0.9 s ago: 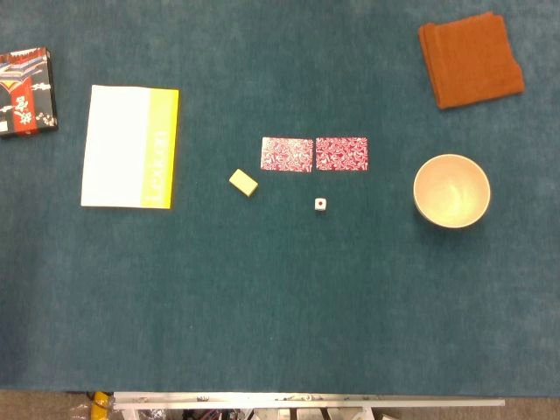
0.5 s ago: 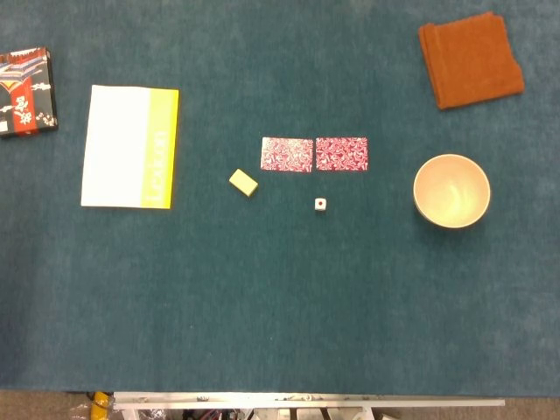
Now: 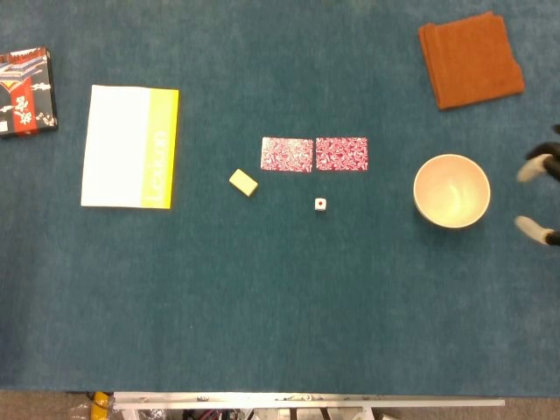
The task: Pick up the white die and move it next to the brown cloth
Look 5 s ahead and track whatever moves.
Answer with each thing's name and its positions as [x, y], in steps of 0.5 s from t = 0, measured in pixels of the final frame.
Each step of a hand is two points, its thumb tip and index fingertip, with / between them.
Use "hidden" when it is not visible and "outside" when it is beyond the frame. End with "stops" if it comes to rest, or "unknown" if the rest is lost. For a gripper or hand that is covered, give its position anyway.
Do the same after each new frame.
white die: [320, 204] [320, 204] [320, 204] [320, 204] [320, 204] [320, 204] [319, 203] [318, 204] [317, 198] [334, 171] [310, 133]
robot hand: [518, 220]/[520, 178] [431, 199]/[430, 168] [374, 199]/[369, 171] [334, 213]/[323, 190] [328, 215]/[318, 196] [327, 213]/[317, 197] [324, 211]/[315, 197] [323, 211]/[315, 197] [321, 205]/[314, 191] [337, 180]/[331, 164] [345, 150]/[332, 115]

